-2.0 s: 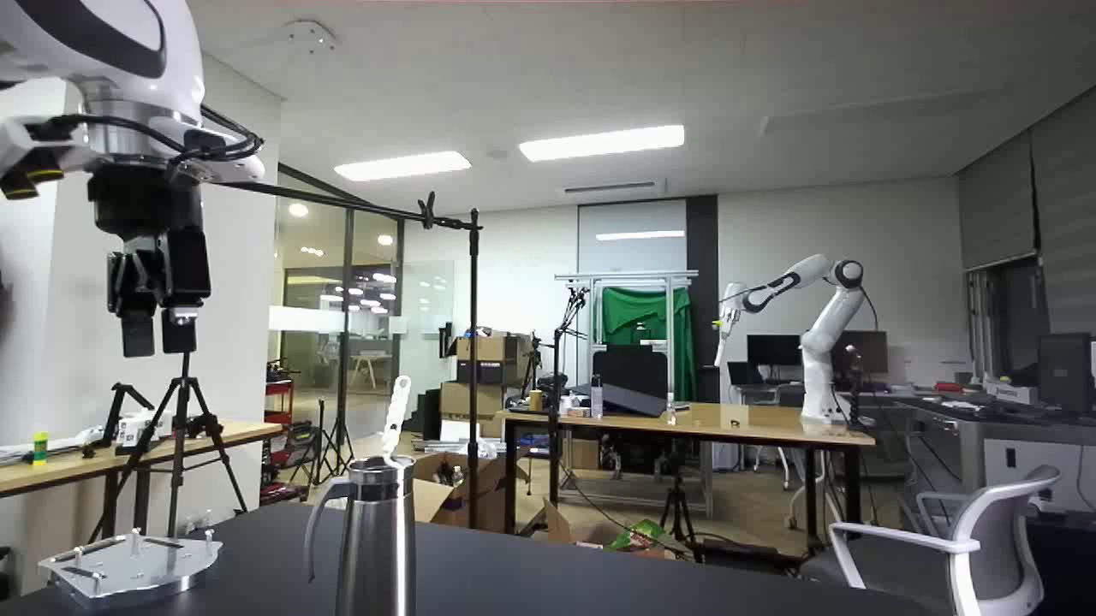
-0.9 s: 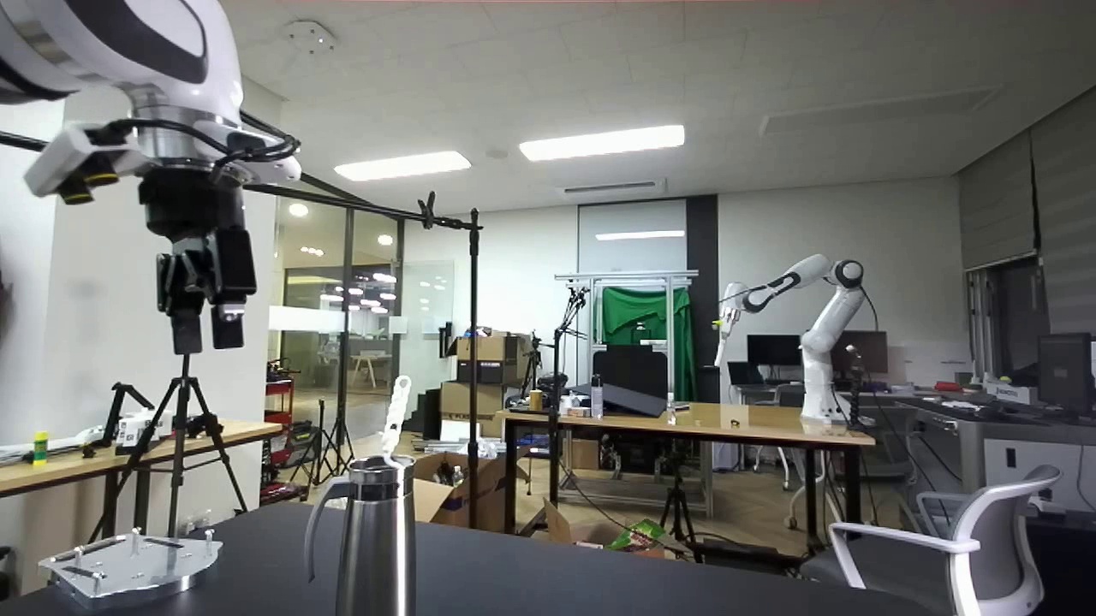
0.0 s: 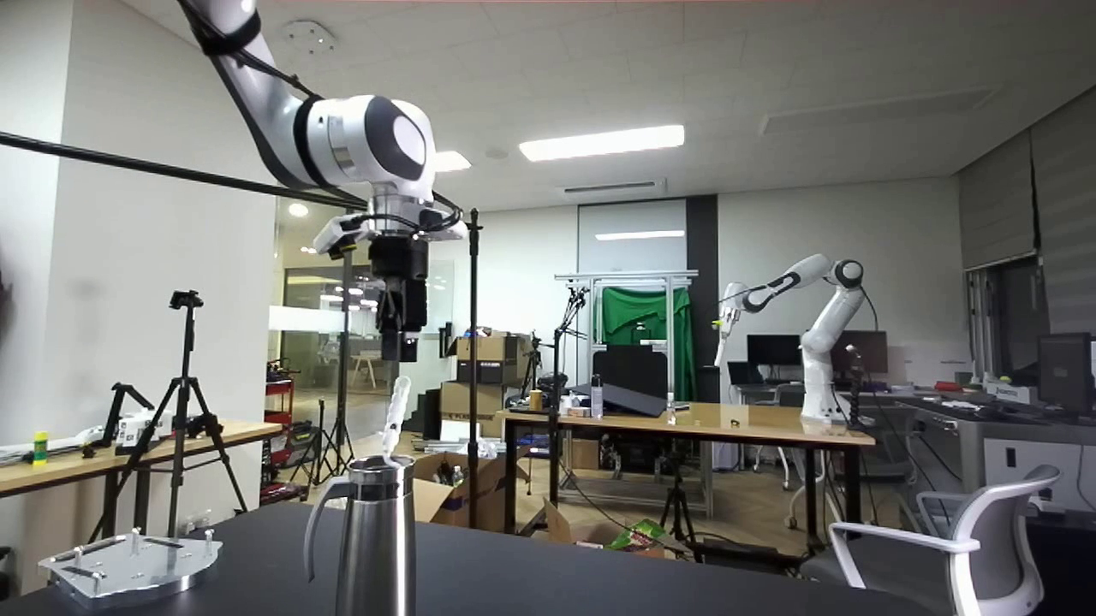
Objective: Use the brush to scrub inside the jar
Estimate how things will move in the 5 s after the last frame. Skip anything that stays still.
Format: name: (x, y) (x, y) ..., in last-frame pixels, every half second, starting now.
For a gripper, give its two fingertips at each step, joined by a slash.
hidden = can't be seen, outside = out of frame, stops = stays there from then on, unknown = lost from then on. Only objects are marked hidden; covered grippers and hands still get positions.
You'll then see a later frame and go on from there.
white bottle brush with blue head: (384, 474) (384, 474) (384, 477) (389, 457) (394, 437) (399, 459) (399, 463) (398, 453) (400, 472) (405, 450) (413, 400)
stainless steel jar with handle: (372, 544) (372, 544) (373, 544) (383, 543) (392, 541) (404, 540) (410, 539) stops
gripper: (409, 363)/(391, 361) (399, 403)/(394, 397) (398, 412)/(396, 408) (377, 368)/(374, 368) (359, 324)/(355, 324) (389, 390)/(384, 388) (382, 401)/(375, 400) (378, 344)/(371, 344) (386, 405)/(379, 403) (384, 383)/(377, 383) (404, 319)/(396, 319)

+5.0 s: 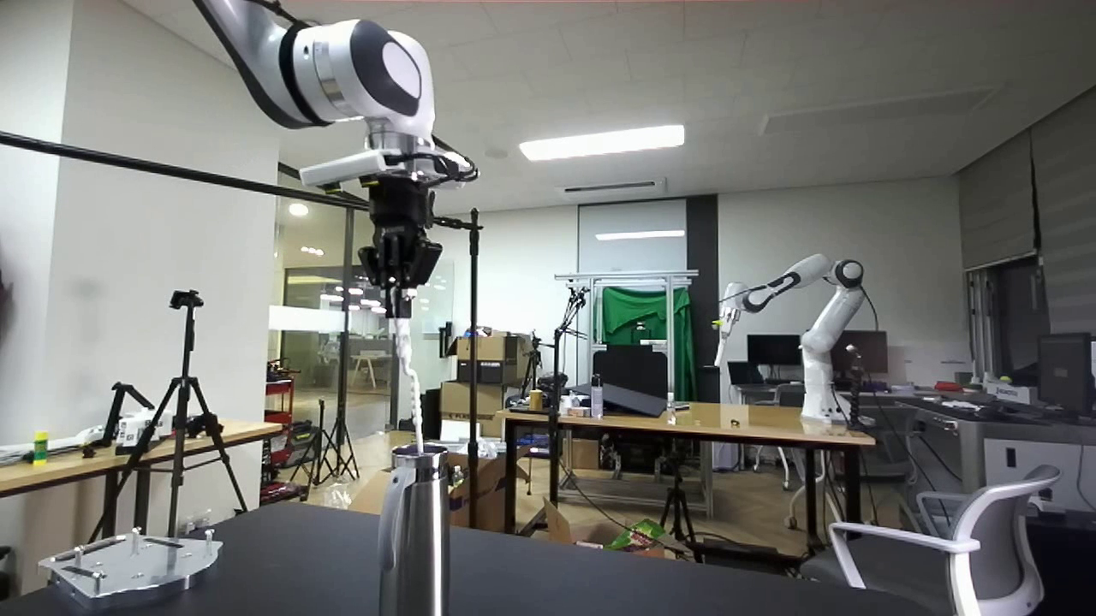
white bottle brush with blue head: (413, 400) (424, 463) (416, 483) (421, 443) (419, 425) (413, 418) (410, 410) (416, 442) (416, 464) (406, 402) (403, 381)
gripper: (404, 319)/(396, 319) (433, 392)/(425, 391) (424, 407)/(415, 406) (417, 353)/(409, 353) (428, 389)/(419, 390) (420, 393)/(410, 394) (408, 309)/(399, 311) (428, 378)/(419, 379) (424, 388)/(417, 389) (404, 312)/(396, 314) (393, 288)/(385, 291)

